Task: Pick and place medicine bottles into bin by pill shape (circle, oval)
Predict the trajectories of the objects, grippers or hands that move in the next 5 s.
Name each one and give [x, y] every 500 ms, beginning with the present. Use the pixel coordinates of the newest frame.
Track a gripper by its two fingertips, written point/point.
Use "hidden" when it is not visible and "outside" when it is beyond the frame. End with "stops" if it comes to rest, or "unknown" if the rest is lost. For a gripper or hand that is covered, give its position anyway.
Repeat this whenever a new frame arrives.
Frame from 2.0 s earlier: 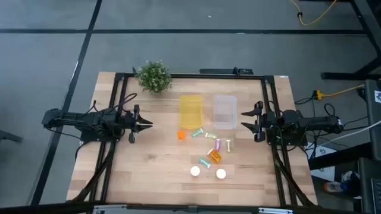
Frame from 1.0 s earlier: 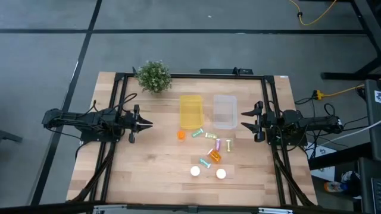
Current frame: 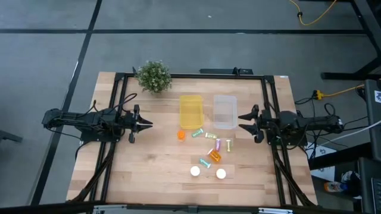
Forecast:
robot's left gripper: [153, 124]/[153, 126] [153, 124]/[153, 126] [153, 124]/[153, 126] [153, 124]/[153, 126] [153, 124]/[153, 126] [153, 123]/[153, 125] [153, 122]/[153, 124] [153, 115]/[153, 117] [155, 117]/[155, 118] [175, 129]/[175, 129] [180, 136]/[180, 136]
robot's right gripper: [239, 125]/[238, 117] [233, 132]/[233, 125] [235, 113]/[237, 107] [234, 115]/[236, 108] [234, 117]/[235, 110] [234, 114]/[236, 107] [236, 110]/[238, 103] [237, 106]/[241, 100] [237, 109]/[239, 103] stops

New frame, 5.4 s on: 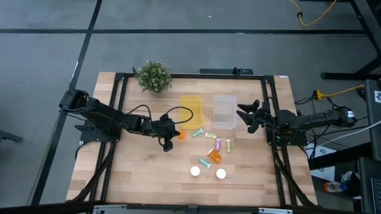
orange pill bottle with white cap: [181, 136] [181, 136] [181, 136] [181, 136] [181, 136] [182, 136] [181, 138] [180, 141] [199, 143] [212, 138] [212, 138]
orange pill bottle with white cap: [214, 155] [214, 155] [214, 155] [214, 155] [214, 155] [214, 155] [214, 155] [214, 155] [214, 155] [223, 163] [223, 163]
robot's left gripper: [180, 134]/[180, 134] [179, 135]/[179, 135] [179, 136]/[179, 136] [180, 137]/[180, 137] [178, 135]/[178, 135] [180, 134]/[180, 134] [177, 138]/[177, 138] [175, 142]/[175, 142] [166, 145]/[166, 145] [169, 141]/[169, 141] [174, 140]/[174, 140]

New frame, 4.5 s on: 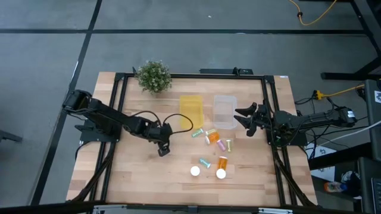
orange pill bottle with white cap: [212, 138] [212, 138] [212, 138] [212, 138] [212, 138] hidden hidden hidden [208, 135] [216, 124] [227, 106]
robot's left gripper: [169, 141]/[169, 141] [174, 140]/[174, 140] [177, 137]/[177, 137] [177, 131]/[177, 131] stops
robot's right gripper: [234, 116]/[235, 110] [234, 118]/[234, 112] [231, 119]/[232, 112] [222, 132]/[223, 124] [216, 142]/[216, 134] [213, 143]/[211, 135] [214, 144]/[213, 136] [211, 145]/[211, 137] [209, 142]/[209, 136] [217, 122]/[220, 116] [225, 109]/[230, 105]

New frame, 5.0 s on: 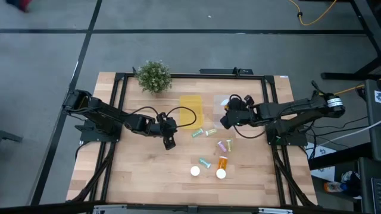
orange pill bottle with white cap: [227, 106] [229, 104] [225, 103] [222, 106] [220, 108] stops
robot's right gripper: [225, 109]/[230, 105] [226, 107]/[231, 104] [221, 106]/[227, 102] [220, 107]/[227, 102] [212, 123]/[215, 117] [220, 144]/[222, 137] [227, 143]/[233, 138] [227, 147]/[234, 142] [230, 145]/[234, 142] [219, 143]/[221, 140] [197, 123]/[199, 120]

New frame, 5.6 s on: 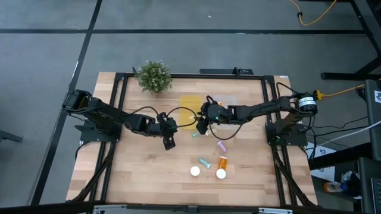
yellow plastic bolt: [196, 117] [187, 111] [183, 109] stops
robot's right gripper: [194, 118]/[197, 114] [200, 131]/[201, 125] [209, 140]/[209, 133] [204, 141]/[204, 134] [210, 138]/[209, 131] [209, 137]/[208, 131] [209, 141]/[208, 135] [211, 140]/[210, 134] [210, 139]/[209, 135] [197, 144]/[195, 140] [188, 126]/[188, 121]

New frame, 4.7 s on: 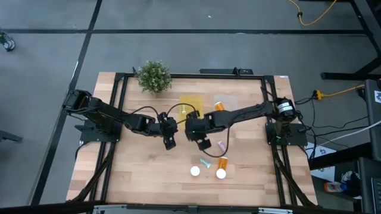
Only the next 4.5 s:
robot's right gripper: [192, 134]/[191, 130] [188, 124]/[188, 118] [195, 128]/[195, 121] [206, 139]/[206, 132] [221, 144]/[223, 138] [226, 149]/[228, 144] [230, 149]/[233, 144] [221, 150]/[223, 145] stops

